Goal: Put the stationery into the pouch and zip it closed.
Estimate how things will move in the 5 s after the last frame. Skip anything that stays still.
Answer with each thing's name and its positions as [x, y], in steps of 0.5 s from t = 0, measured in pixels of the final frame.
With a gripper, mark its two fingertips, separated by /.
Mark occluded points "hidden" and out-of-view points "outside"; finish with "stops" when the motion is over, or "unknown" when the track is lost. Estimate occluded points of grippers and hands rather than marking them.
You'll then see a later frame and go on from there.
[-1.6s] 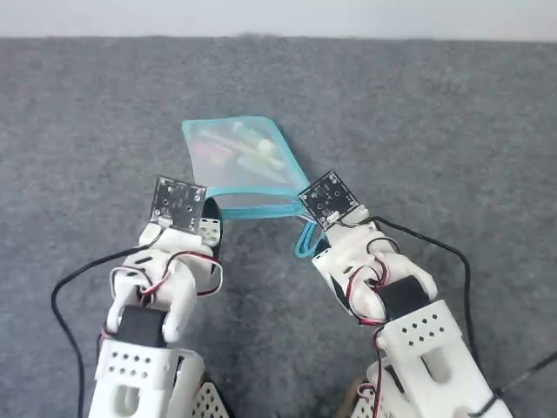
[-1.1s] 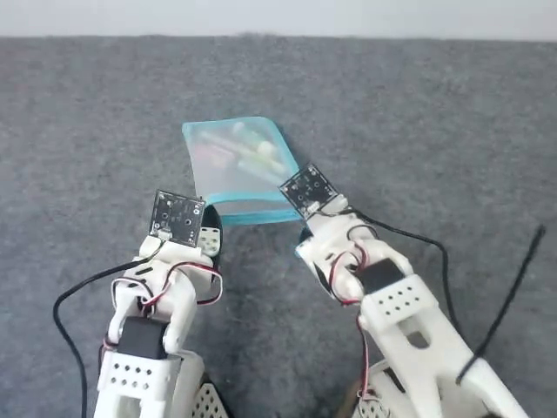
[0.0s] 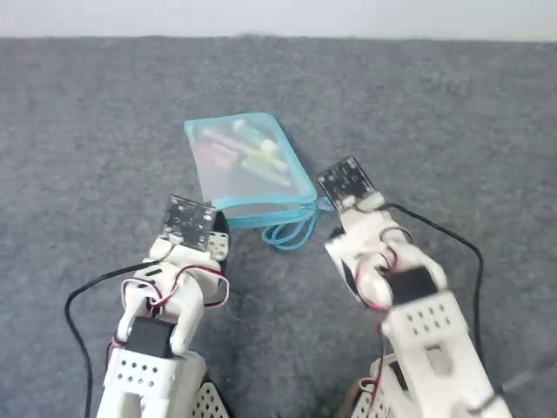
blue mesh zipper pouch: [250, 171] [264, 172] [278, 173] [278, 176] [280, 175] [285, 177] [286, 179] [285, 179] [283, 177] stops
left gripper: [211, 204]/[217, 206] [221, 203]/[228, 205] [232, 203]/[238, 205] [232, 207]/[238, 209] [231, 206]/[238, 208] [231, 207]/[238, 208] [231, 207]/[238, 209] [228, 204]/[235, 206] [223, 198]/[230, 200] [218, 192]/[225, 195] [218, 192]/[225, 195]
right gripper: [326, 216]/[333, 209] [323, 222]/[332, 215] [321, 228]/[330, 220] [323, 231]/[332, 224] [337, 225]/[346, 219] [346, 234]/[355, 227] [338, 246]/[346, 239] [333, 248]/[341, 241] [334, 247]/[343, 240] [336, 246]/[345, 239] [334, 241]/[346, 232]

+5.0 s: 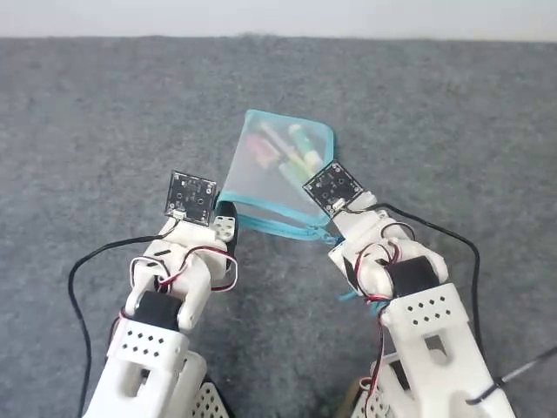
blue mesh zipper pouch: [280, 176] [280, 176] [280, 176] [280, 176] [284, 177] [292, 181] [293, 183] [281, 182] [273, 180] [273, 180] [277, 178]
left gripper: [218, 192]/[225, 195] [218, 192]/[225, 195] [218, 192]/[225, 195] [218, 192]/[225, 195] [225, 198]/[231, 201] [232, 202]/[238, 206] [228, 203]/[235, 206] [212, 200]/[219, 203] [207, 198]/[214, 201] [207, 198]/[214, 201] [214, 198]/[221, 201]
right gripper: [334, 241]/[346, 232] [336, 244]/[348, 235] [338, 247]/[349, 239] [340, 250]/[350, 242] [324, 256]/[334, 249] [308, 268]/[317, 259] [303, 271]/[310, 263] [300, 267]/[311, 257] [289, 272]/[303, 258] [294, 273]/[310, 258] [310, 267]/[323, 255]

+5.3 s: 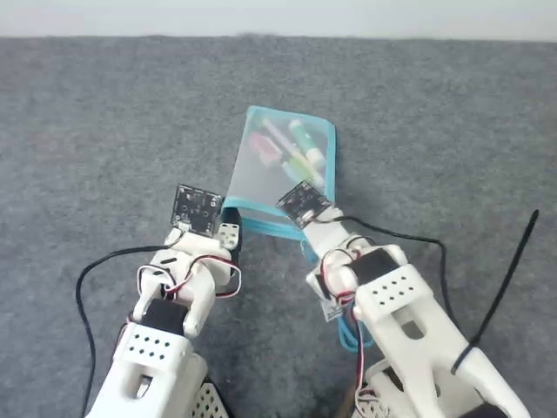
blue mesh zipper pouch: [284, 175] [287, 178] [290, 181] [288, 182] [286, 183] [276, 176] [260, 172] [259, 177] stops
left gripper: [225, 198]/[231, 201] [225, 196]/[242, 204] [225, 194]/[253, 206] [225, 193]/[254, 206] [225, 192]/[243, 203] [217, 189]/[226, 198] [202, 189]/[211, 197] stops
right gripper: [316, 263]/[327, 253] [318, 265]/[328, 257] [320, 268]/[329, 260] [320, 258]/[329, 251] [324, 249]/[333, 242] [339, 230]/[348, 223] [339, 226]/[348, 219] [324, 240]/[333, 232] [308, 239]/[322, 228] [299, 237]/[316, 225] [302, 235]/[313, 227]

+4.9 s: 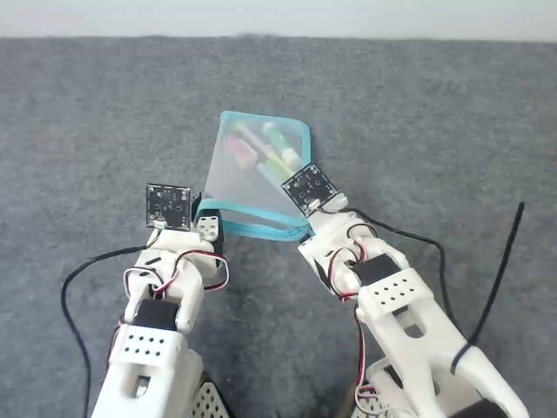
blue mesh zipper pouch: [259, 177] [273, 179] [282, 187] [281, 187] [260, 183] [259, 182] [262, 179] [272, 175] [276, 177] [280, 179] [281, 180]
left gripper: [201, 192]/[210, 199] [214, 192]/[224, 200] [214, 192]/[224, 200] [211, 193]/[220, 201] [195, 193]/[205, 202] [194, 194]/[203, 202] [203, 195]/[213, 203] [220, 196]/[229, 204] [223, 197]/[232, 205] stops
right gripper: [303, 237]/[314, 228] [301, 230]/[310, 222] [286, 250]/[294, 242] [286, 258]/[293, 249] [271, 273]/[276, 263] [282, 264]/[290, 255] [298, 252]/[309, 241] [313, 242]/[328, 229] [318, 245]/[333, 232] [323, 249]/[338, 235] [321, 254]/[336, 239]

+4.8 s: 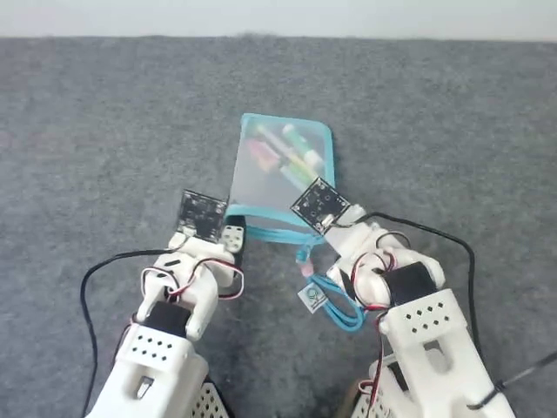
blue mesh zipper pouch: [283, 180] [279, 180] [275, 180] [273, 180] [270, 179] [263, 176] [254, 172] [247, 170] [245, 172] [249, 168] [261, 168]
left gripper: [228, 198]/[237, 206] [222, 197]/[231, 205] [216, 196]/[224, 204] [213, 195]/[222, 204] [211, 195]/[220, 203] [205, 193]/[215, 201] [198, 192]/[207, 199] [191, 191]/[200, 197] [192, 192]/[202, 199] [197, 192]/[206, 197] [208, 191]/[217, 196]
right gripper: [326, 251]/[341, 237] [312, 258]/[329, 242] [297, 265]/[317, 246] [290, 265]/[311, 246] [284, 266]/[300, 249] [275, 261]/[289, 245] [266, 249]/[281, 233] [258, 241]/[274, 225] [261, 242]/[275, 228] [298, 222]/[309, 212] [287, 230]/[296, 220]

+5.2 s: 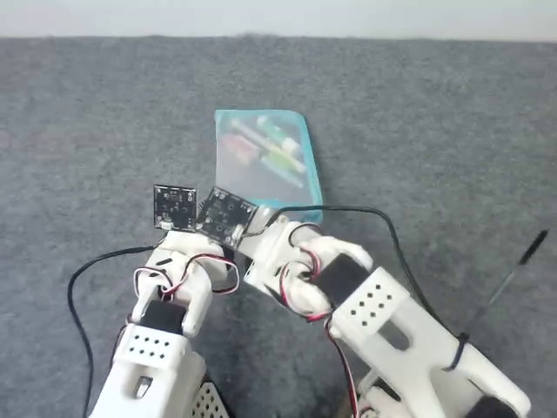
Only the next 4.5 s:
blue mesh zipper pouch: [267, 169] [256, 171] [250, 172] [246, 173] [259, 170] [285, 180] [297, 188] stops
left gripper: [214, 190]/[223, 196] [197, 188]/[205, 194] [192, 187]/[199, 193] [188, 187]/[196, 193] [203, 188]/[211, 194] [224, 192]/[231, 200] [230, 193]/[237, 203] stops
right gripper: [267, 241]/[276, 230] [273, 236]/[285, 225] [271, 238]/[283, 227] [268, 242]/[279, 232] [277, 231]/[287, 221] [276, 238]/[285, 228] [281, 253]/[291, 238] [300, 260]/[316, 229] [308, 258]/[328, 216] [305, 252]/[324, 212]

